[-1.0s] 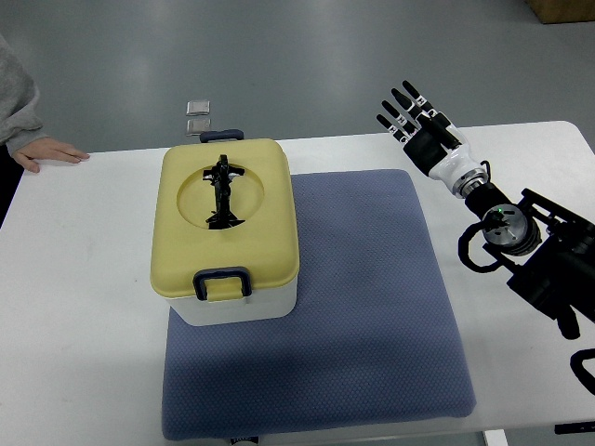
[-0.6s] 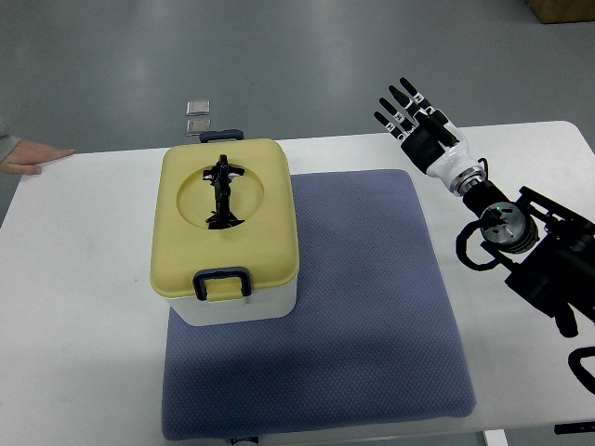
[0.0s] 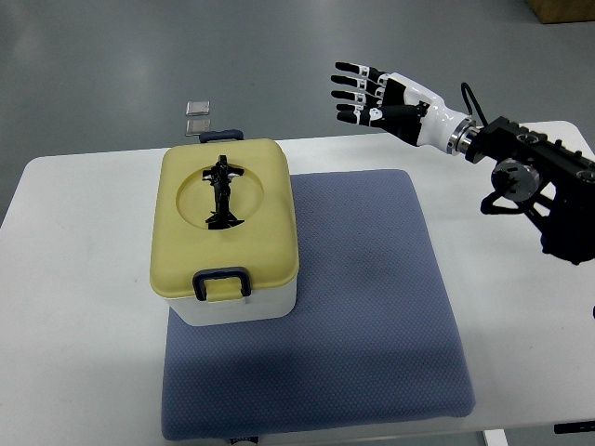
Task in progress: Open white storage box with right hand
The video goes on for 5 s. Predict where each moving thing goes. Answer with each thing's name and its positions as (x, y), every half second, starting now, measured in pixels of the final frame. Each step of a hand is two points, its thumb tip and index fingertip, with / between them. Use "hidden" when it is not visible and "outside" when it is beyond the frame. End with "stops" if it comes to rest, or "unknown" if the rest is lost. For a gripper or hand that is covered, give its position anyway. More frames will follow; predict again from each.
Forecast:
yellow lid with black handle: (225, 217) (225, 217) (225, 217) (225, 217) (225, 217) (225, 217) (216, 209) (224, 166) (341, 128) (459, 155) (443, 215)
white and black robot hand: (361, 115)/(337, 65) (339, 136)/(285, 80) (261, 153)/(185, 103) (250, 176)/(171, 133) (246, 184)/(170, 145) (234, 189)/(172, 166) (222, 175)/(189, 172) (233, 121)/(207, 123) (359, 76)/(333, 82) (477, 110)/(453, 114) (462, 181)/(439, 183)

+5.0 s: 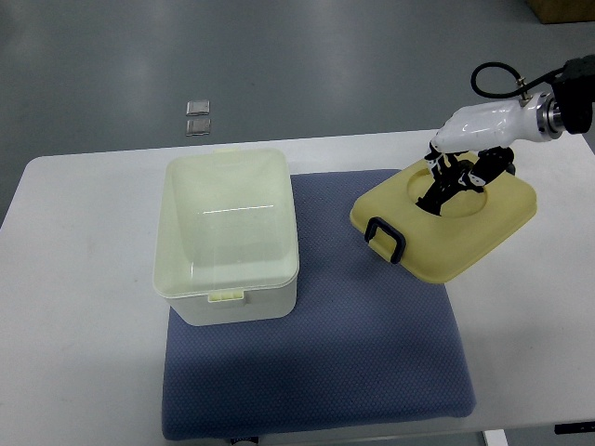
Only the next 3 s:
yellow lid with black handle: (443, 215) (415, 252) (385, 266) (382, 271) (379, 277) stops
white and black robot hand: (462, 181)/(439, 183) (429, 218)/(407, 220) (403, 233)/(381, 235) (391, 220)/(358, 188) (379, 206)/(335, 140) (366, 111)/(353, 34) (389, 91)/(359, 54)

